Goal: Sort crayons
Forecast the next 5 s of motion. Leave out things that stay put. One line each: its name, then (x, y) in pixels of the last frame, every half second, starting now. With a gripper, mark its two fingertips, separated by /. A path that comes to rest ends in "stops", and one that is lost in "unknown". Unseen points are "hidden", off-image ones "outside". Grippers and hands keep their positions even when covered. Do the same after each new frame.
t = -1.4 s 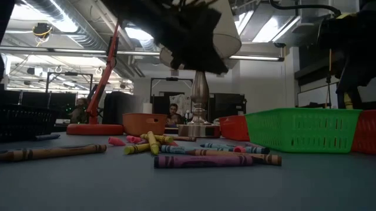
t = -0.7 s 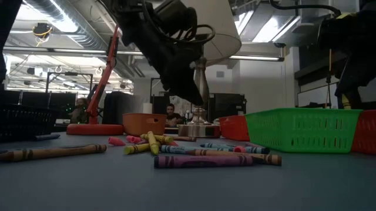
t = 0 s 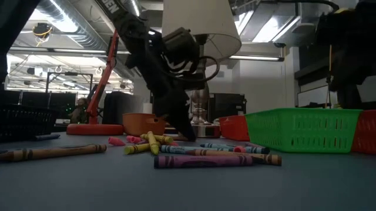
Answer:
brown crayon: (180, 138) (183, 137) (187, 135) (191, 133) (207, 110) (223, 88) (235, 72) (245, 71) (257, 76) hidden hidden
robot's left gripper: (194, 138)/(194, 139) (189, 142)/(189, 143) (190, 142)/(190, 142) (211, 129)/(211, 129) (241, 87)/(241, 87) (242, 63)/(242, 63) (248, 56)/(249, 56) (248, 52)/(248, 52) (265, 70)/(265, 70) (258, 82)/(261, 81) (265, 79)/(269, 78)
robot's right gripper: (333, 84)/(330, 92) (307, 31)/(300, 45) (295, 34)/(291, 46) (292, 35)/(288, 47) (292, 36)/(288, 47) (292, 36)/(288, 47) (287, 38)/(285, 48) (283, 25)/(280, 37) (280, 17)/(277, 29) (281, 17)/(277, 29) (281, 27)/(277, 40)

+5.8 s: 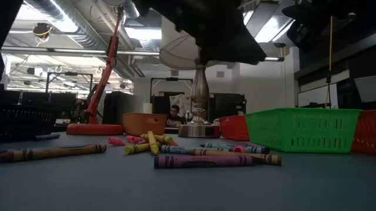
brown crayon: (52, 152) (52, 152) (52, 152) (48, 152) (40, 149) (36, 148) (32, 146) (31, 147) (31, 148) (31, 149) (109, 120)
robot's left gripper: (260, 61)/(263, 57) (170, 88)/(174, 80) (73, 102)/(73, 97) (69, 149)/(69, 151) (66, 150)/(68, 153) (51, 124)/(51, 126) (42, 130)/(42, 133) (44, 146)/(45, 149) (60, 155)/(61, 157) (62, 162)/(62, 162) (106, 127)/(106, 127)
robot's right gripper: outside/(283, 14) (290, 0)/(280, 17) (290, 0)/(280, 18) (290, 1)/(280, 18) (290, 1)/(280, 18) (290, 5)/(280, 21) (285, 31)/(276, 45) (283, 33)/(274, 47) (282, 31)/(273, 45) (282, 27)/(273, 42) (297, 2)/(284, 21)

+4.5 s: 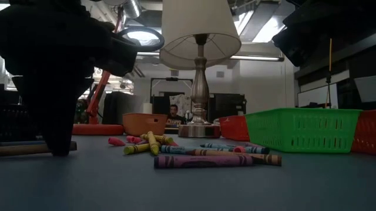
brown crayon: (31, 149) (109, 120) (187, 91) (240, 75) (248, 76) hidden hidden hidden hidden hidden hidden
robot's left gripper: (62, 162)/(62, 162) (106, 127)/(106, 127) (222, 87)/(223, 87) (253, 50)/(253, 49) (250, 79)/(250, 79) (247, 85)/(252, 83) (251, 65)/(256, 63) (245, 20)/(249, 15) (184, 10)/(184, 2) outside outside
robot's right gripper: (282, 27)/(273, 42) (297, 2)/(284, 21) outside outside outside outside outside outside outside (213, 42)/(204, 54) (196, 139)/(190, 137)

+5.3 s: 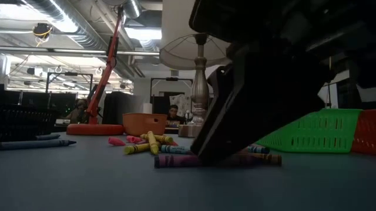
purple crayon: (209, 161) (230, 160) (231, 160) (231, 161) (230, 159) (237, 52) (265, 45) (278, 92) (276, 108) hidden hidden
dark blue crayon: (34, 144) (34, 144) (34, 144) (34, 144) (34, 144) (34, 144) (34, 144) (34, 144) (34, 144) (34, 144) (26, 144)
robot's left gripper: outside outside outside outside outside outside outside (110, 34)/(110, 26) (84, 81)/(85, 78) (78, 115)/(77, 116) (63, 130)/(61, 132)
robot's right gripper: (201, 164)/(195, 157) (207, 171)/(202, 163) (210, 172)/(204, 164) (207, 168)/(206, 167) (204, 158)/(203, 158) (204, 55)/(203, 56) (256, 44)/(254, 45) (270, 103)/(270, 102) (270, 111)/(270, 111) (269, 112)/(268, 110) (267, 111)/(267, 109)

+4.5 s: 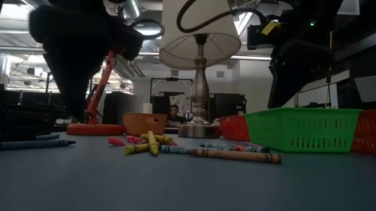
dark blue crayon: (34, 144) (26, 144) (18, 145) (11, 145) (10, 145) (8, 145) (4, 144) (3, 143) (3, 143) (5, 143) (8, 143)
robot's left gripper: (78, 115)/(77, 116) (63, 130)/(61, 132) (56, 140)/(55, 142) (59, 143)/(58, 145) (42, 144)/(41, 145) (8, 145)/(4, 147) outside outside outside outside outside
robot's right gripper: (269, 112)/(268, 110) (267, 111)/(267, 109) (267, 111)/(267, 109) (266, 111)/(265, 109) (265, 110)/(264, 109) (265, 110)/(264, 109) (261, 109)/(261, 107) (259, 108)/(260, 107) stops

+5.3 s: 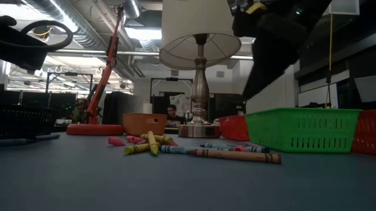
dark blue crayon: (8, 142) hidden (8, 59) (5, 78) hidden hidden hidden hidden hidden hidden hidden
robot's left gripper: outside outside outside outside outside (25, 79)/(29, 81) (52, 75)/(57, 76) (105, 78)/(109, 76) (137, 66)/(140, 61) stops
robot's right gripper: (242, 99)/(244, 99) (219, 80)/(223, 84) (201, 69)/(206, 76) (196, 74)/(201, 81) (198, 82)/(203, 89) (192, 70)/(197, 78) (205, 72)/(209, 78) (205, 73)/(208, 78) (213, 67)/(214, 74) (236, 56)/(234, 65) (246, 140)/(241, 137)

